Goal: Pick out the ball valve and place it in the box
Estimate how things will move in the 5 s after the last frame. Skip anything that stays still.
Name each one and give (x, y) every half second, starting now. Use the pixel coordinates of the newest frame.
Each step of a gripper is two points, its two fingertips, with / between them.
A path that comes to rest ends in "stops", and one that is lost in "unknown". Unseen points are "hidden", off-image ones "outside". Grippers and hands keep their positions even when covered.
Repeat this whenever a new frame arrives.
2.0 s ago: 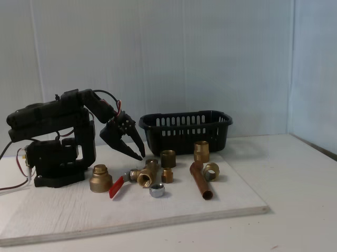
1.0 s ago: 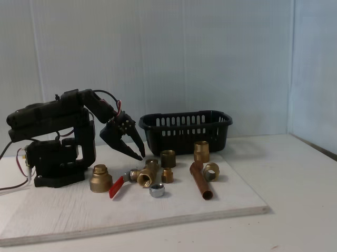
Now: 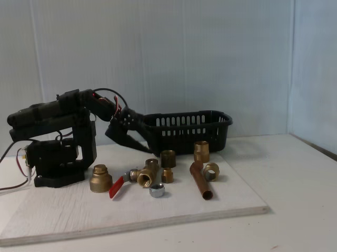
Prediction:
gripper: (154, 152)/(154, 152) (153, 135)/(153, 135) (144, 126)/(144, 126) (146, 148)/(146, 148) (148, 154)/(152, 154) (145, 154)/(175, 155) (141, 156)/(172, 159) (130, 162)/(160, 169) (130, 164)/(146, 168) (138, 168)/(154, 170) (137, 172)/(153, 174)

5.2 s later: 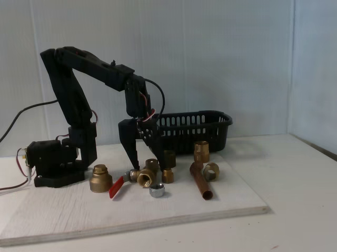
brass ball valve with red handle: (136, 179) (137, 179) (139, 179) (137, 180) (131, 181) (133, 171) (142, 156) (166, 118) (173, 93) (180, 98) (187, 100)
gripper: (138, 173)/(154, 174) (137, 175)/(152, 177) (136, 181)/(151, 183) (137, 181)/(152, 183) (139, 180)/(145, 181) (138, 166)/(144, 167) (155, 152)/(162, 151) (173, 114)/(179, 112) (173, 91)/(178, 88) (170, 98)/(174, 95) (174, 109)/(175, 107)

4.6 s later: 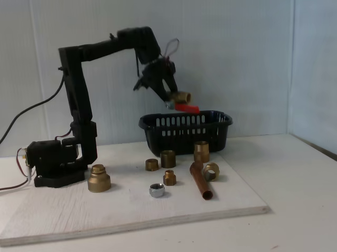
brass ball valve with red handle: (182, 101) (190, 100) (185, 107) (181, 114) (179, 122) (181, 127) (183, 127) (183, 132) (183, 135) (183, 139) (183, 142)
gripper: (171, 106)/(174, 103) (177, 106)/(178, 104) (179, 114)/(179, 112) (167, 120)/(167, 119) (165, 121)/(165, 120) (166, 132)/(166, 131) (170, 131)/(170, 130) (170, 132)/(170, 131) (169, 137)/(169, 136) (173, 137)/(173, 134) (177, 135)/(177, 132)

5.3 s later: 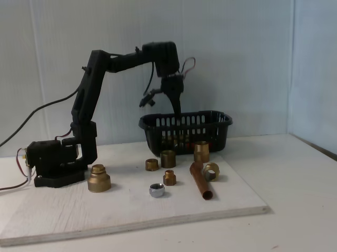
gripper: (179, 122)/(179, 119) (186, 110)/(190, 107) (190, 104)/(202, 100) (177, 92)/(186, 84) (169, 108)/(176, 99) (161, 119)/(168, 110) (161, 134)/(167, 124) (160, 143)/(166, 134) (154, 150)/(162, 141) (148, 156)/(156, 148) (147, 157)/(155, 150)

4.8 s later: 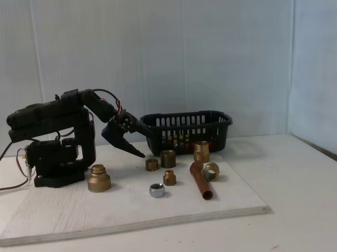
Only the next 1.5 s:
gripper: (147, 157)/(156, 149) (146, 156)/(147, 156) (135, 164)/(135, 164) (135, 164)/(135, 164)

